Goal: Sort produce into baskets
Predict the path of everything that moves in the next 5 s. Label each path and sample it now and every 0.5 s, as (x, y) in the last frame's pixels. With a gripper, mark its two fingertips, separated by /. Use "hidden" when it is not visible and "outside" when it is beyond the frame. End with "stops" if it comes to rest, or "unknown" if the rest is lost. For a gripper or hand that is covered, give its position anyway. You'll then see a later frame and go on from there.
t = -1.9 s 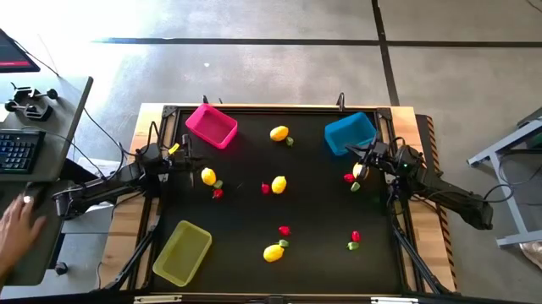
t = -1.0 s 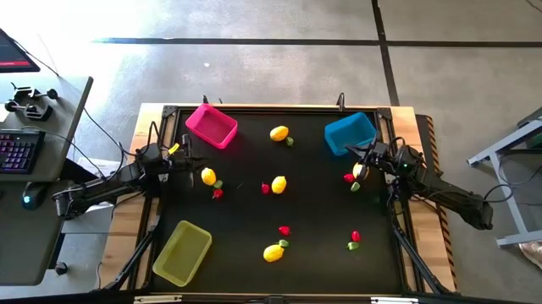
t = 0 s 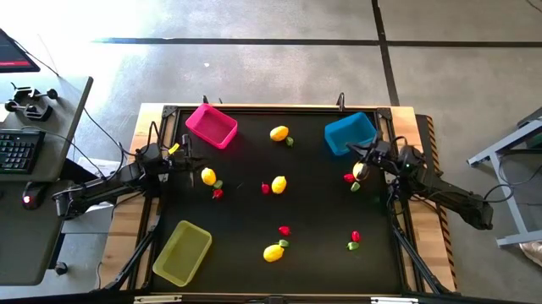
right gripper: (347, 144)/(346, 146) (351, 139)/(350, 142) (343, 148)/(342, 150) (330, 158)/(330, 160) (313, 185)/(313, 188) (294, 216)/(295, 219) (279, 241)/(283, 247) (281, 236)/(288, 250) stops

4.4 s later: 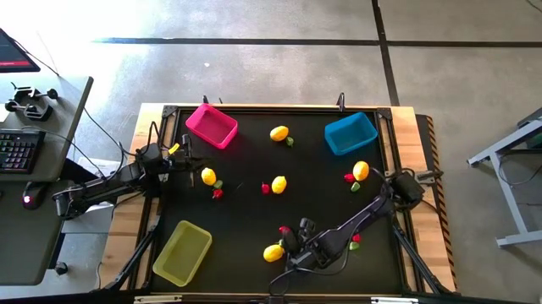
small green pepper: (284, 243) (284, 243) hidden hidden hidden (238, 235) (227, 236) (210, 239) (204, 238) stops
right gripper: (282, 237)/(288, 250) (283, 237)/(289, 250) (282, 239)/(286, 247) (284, 239)/(288, 247) (273, 235)/(276, 243) (248, 232)/(250, 239) (226, 233)/(228, 241) (210, 235)/(213, 243) (203, 234)/(206, 242) (202, 232)/(204, 241) (200, 230)/(205, 244)

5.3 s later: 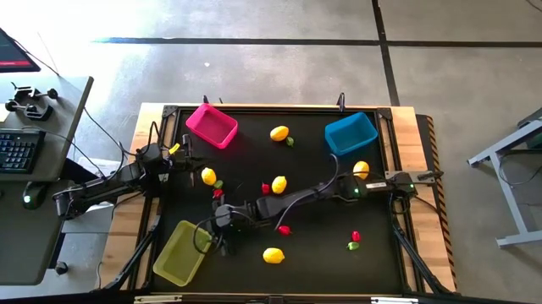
yellow lemon: (279, 185) (279, 185) (279, 185) (279, 185) (279, 185) (279, 185) (279, 185) (278, 185) (278, 184) (281, 181) (296, 159)
right gripper: (199, 227)/(206, 247) (211, 224)/(217, 242) (229, 212)/(233, 225) (252, 196)/(254, 208) (276, 179)/(277, 190) (280, 174)/(283, 192) (279, 174)/(284, 194) (276, 174)/(284, 194) (275, 176)/(283, 193) (278, 175)/(285, 188) (293, 152)/(297, 166)

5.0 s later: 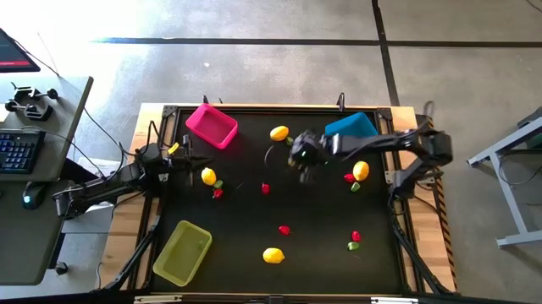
yellow lemon: (296, 159) (334, 125) (335, 126) (336, 127) (337, 131) (338, 136) hidden hidden hidden (339, 138) (339, 138)
left gripper: (213, 159)/(213, 161) (213, 157)/(213, 160) (214, 156)/(214, 159) (214, 156)/(214, 158) (215, 156)/(215, 159) (215, 157)/(215, 160) (217, 159)/(217, 162) (221, 161)/(221, 164) (225, 163)/(225, 166) (229, 170)/(228, 174) (226, 183)/(221, 192)
right gripper: (293, 152)/(297, 166) (335, 118)/(332, 133) (336, 119)/(333, 134) (337, 121)/(334, 135) (338, 121)/(334, 138) (340, 122)/(334, 142) (330, 125)/(324, 143) (312, 130)/(308, 142) (293, 135)/(292, 141) (280, 137)/(280, 140) (277, 136)/(277, 139)

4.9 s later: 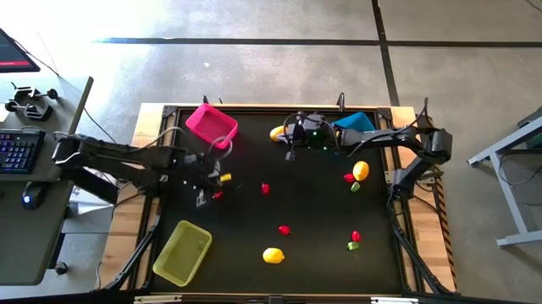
left gripper: (227, 182)/(223, 191) (222, 187)/(215, 198) (222, 188)/(216, 198) (221, 189)/(217, 198) (224, 176)/(221, 184) (224, 140)/(223, 148) (220, 129)/(225, 136) (221, 129)/(227, 138) (222, 128)/(229, 140) (228, 134)/(234, 144) (239, 145)/(240, 150)

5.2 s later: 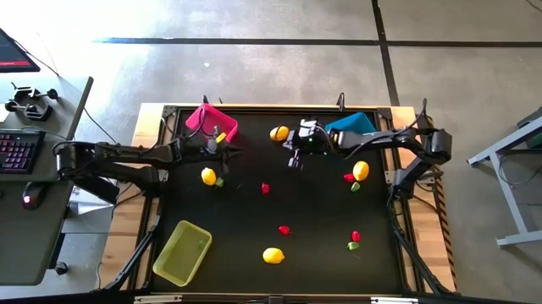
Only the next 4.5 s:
yellow lemon: (361, 171) (361, 171) (361, 171) (361, 171) (361, 171) (361, 171) (361, 171) (361, 170) (356, 166) (350, 161)
left gripper: (243, 149)/(243, 152) (242, 164)/(242, 167) (243, 171)/(243, 174) stops
right gripper: (282, 144)/(282, 146) (293, 156)/(293, 160) (314, 178)/(316, 186) (342, 179)/(347, 192) (351, 180)/(357, 193) (352, 180)/(358, 193) (353, 180)/(359, 193) (353, 178)/(359, 190) (351, 174)/(357, 187) (347, 170)/(353, 184)

